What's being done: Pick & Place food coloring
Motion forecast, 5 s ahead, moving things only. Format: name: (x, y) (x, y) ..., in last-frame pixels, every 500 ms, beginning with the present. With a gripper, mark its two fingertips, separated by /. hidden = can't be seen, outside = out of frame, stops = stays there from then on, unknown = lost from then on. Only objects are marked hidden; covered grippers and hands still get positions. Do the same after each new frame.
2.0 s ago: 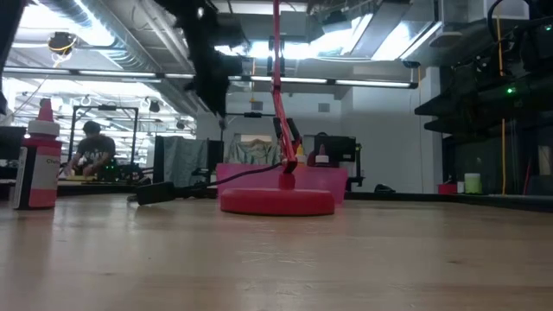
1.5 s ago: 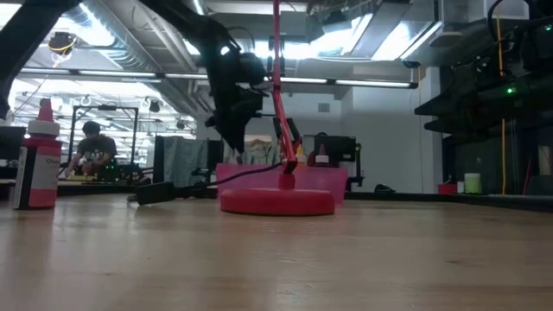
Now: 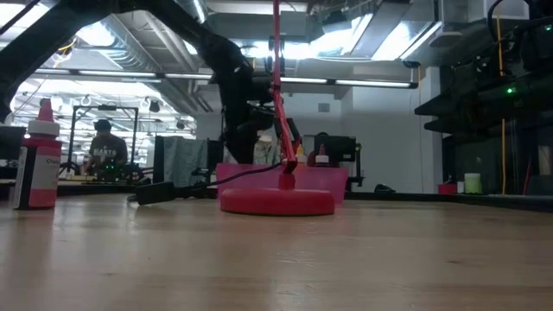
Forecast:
robot's left gripper: (246, 170)/(249, 170) (229, 123)/(236, 122) (181, 79)/(194, 74) (161, 58)/(184, 50) (112, 69)/(131, 59) (51, 116)/(47, 112) outside outside outside outside outside

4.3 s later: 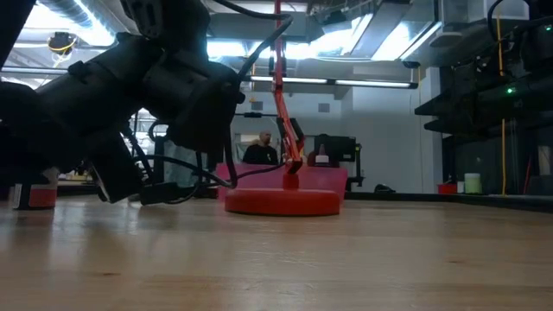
small dark food coloring vial: hidden hidden hidden (38, 174) (112, 160) (186, 147) (234, 149) hidden hidden hidden hidden
robot's left gripper: outside outside outside (69, 118)/(72, 116) (171, 80)/(175, 79) (221, 102)/(223, 101) (242, 152)/(243, 151) (245, 177)/(246, 176) (242, 180)/(247, 179) (243, 162)/(249, 159) (191, 114)/(200, 108)

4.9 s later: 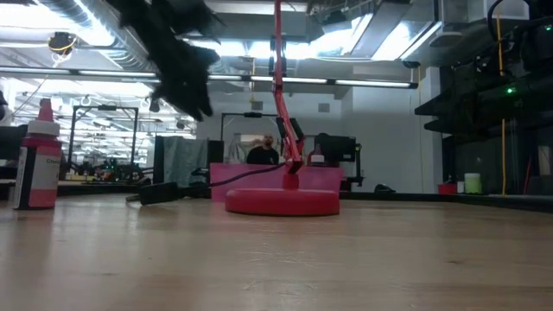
pink food coloring bottle: (39, 161) (39, 161) (39, 161) (39, 161) (38, 161) (43, 157) (111, 138) (196, 127) (226, 141) (238, 152) (245, 163)
robot's left gripper: (203, 121)/(211, 117) (116, 112)/(136, 103) (71, 114)/(95, 110) (39, 126)/(58, 128) (33, 135)/(51, 138) (31, 134)/(40, 136) (112, 117)/(122, 117) (189, 118)/(197, 116) (220, 129)/(225, 127) (237, 143)/(241, 142) (239, 156)/(243, 156)

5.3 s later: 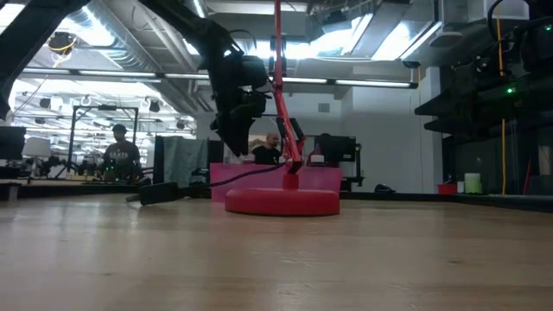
robot's left gripper: (239, 156)/(245, 155) (228, 150)/(236, 150) (180, 112)/(195, 114) (105, 71)/(111, 61) (26, 47)/outside outside outside outside outside outside (144, 112)/(148, 110)

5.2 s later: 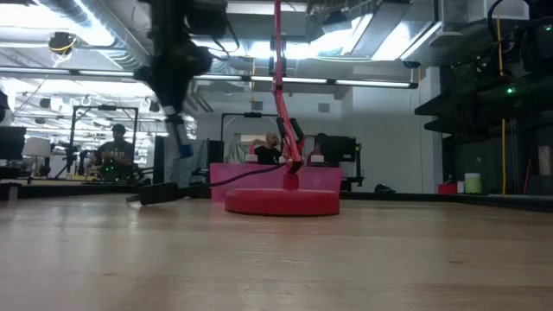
blue food coloring bottle: (177, 130) (206, 137) (217, 146) (217, 159) (218, 168) stops
robot's left gripper: (169, 115)/(176, 113) (213, 119)/(219, 117) (213, 129)/(218, 128) (214, 144)/(219, 143) (212, 151)/(217, 150) (216, 143)/(225, 141) (197, 105)/(213, 101) (146, 93)/(148, 83) (119, 89)/(101, 58) (133, 41)/outside (129, 45)/outside

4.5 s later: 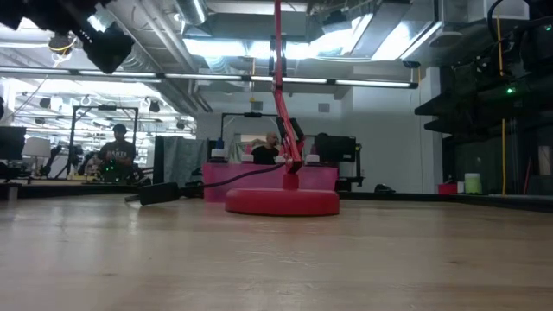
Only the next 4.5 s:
robot's left gripper: (133, 41)/outside (129, 45)/outside (133, 33)/outside (129, 26)/outside (131, 62)/(89, 35) (132, 81)/(93, 48) (142, 117)/(117, 92) (145, 114)/(123, 93) (157, 89)/(150, 69) (157, 84)/(149, 61)

